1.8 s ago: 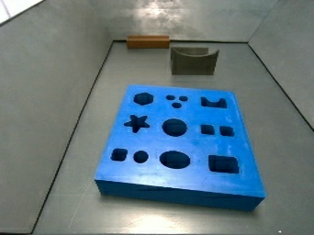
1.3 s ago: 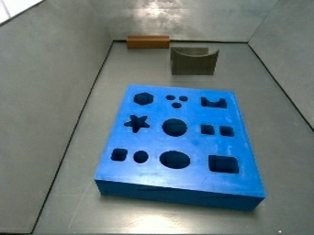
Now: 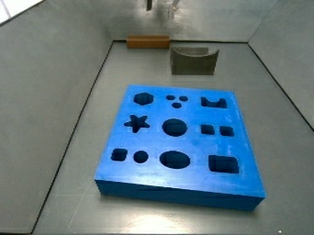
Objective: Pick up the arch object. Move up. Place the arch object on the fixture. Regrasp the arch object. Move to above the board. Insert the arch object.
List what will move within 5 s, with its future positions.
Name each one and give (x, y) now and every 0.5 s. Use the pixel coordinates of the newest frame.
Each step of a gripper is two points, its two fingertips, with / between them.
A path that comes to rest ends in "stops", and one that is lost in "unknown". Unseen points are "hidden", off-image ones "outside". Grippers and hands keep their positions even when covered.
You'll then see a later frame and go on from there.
gripper: (171, 19)/(151, 12) (170, 32)/(157, 22) (163, 37)/(156, 26) (157, 41)/(155, 30) (158, 42)/(156, 31) (166, 45)/(166, 34) (158, 54)/(159, 43) (158, 51)/(158, 46) (158, 51)/(158, 46) (160, 53)/(160, 47) (161, 41)/(161, 36)

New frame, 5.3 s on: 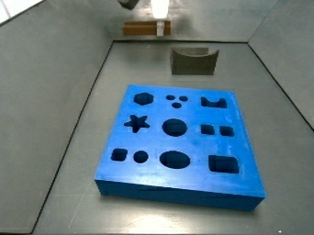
brown arch block: (147, 28) (147, 12) hidden hidden hidden hidden (197, 1) (197, 1) (197, 1) (198, 15) (197, 36)
gripper: (161, 33)/(161, 29) (162, 17)/(162, 13) outside outside outside outside (210, 2)/(195, 3) (204, 2)/(190, 3) (203, 4)/(189, 4) (200, 30)/(187, 29) (199, 53)/(187, 53)

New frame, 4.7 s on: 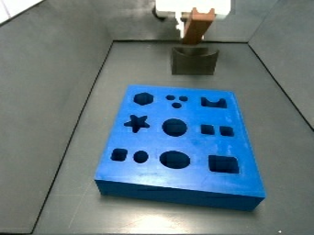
brown arch block: (197, 26) (197, 42) (196, 48) (195, 50) stops
gripper: (200, 39)/(187, 39) (199, 57)/(187, 57) (208, 55)/(181, 54) (212, 35)/(183, 35) (220, 14)/(188, 12) outside outside outside outside outside outside

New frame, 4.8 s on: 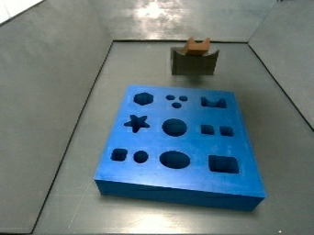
brown arch block: (195, 50) (195, 50) (195, 50) (195, 50) (195, 48) (195, 33) hidden hidden (171, 0) (165, 3) (159, 6)
gripper: outside outside (220, 11)/(186, 9) (216, 34)/(184, 34) (205, 48)/(192, 48) (205, 30)/(190, 32) (206, 3)/(188, 5) outside outside outside outside

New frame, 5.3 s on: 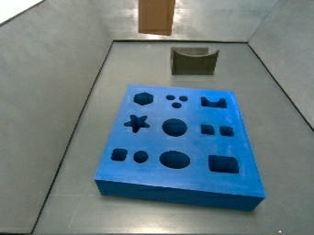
brown arch block: (156, 9) (173, 8) (193, 14) (210, 27) (224, 42) (226, 51) (225, 57) (225, 61) (226, 62) (218, 66) (211, 77)
blue board with shaped holes: (179, 142) (179, 142) (179, 142) (179, 142) (179, 142) (179, 142) (179, 142) (179, 142) (179, 142) (173, 139) (168, 136)
gripper: outside outside outside outside (242, 22)/(216, 22) (242, 35)/(218, 35) (243, 41)/(219, 40) (240, 44)/(216, 43) (241, 46)/(217, 45) (236, 49)/(213, 48) (223, 65)/(203, 64)

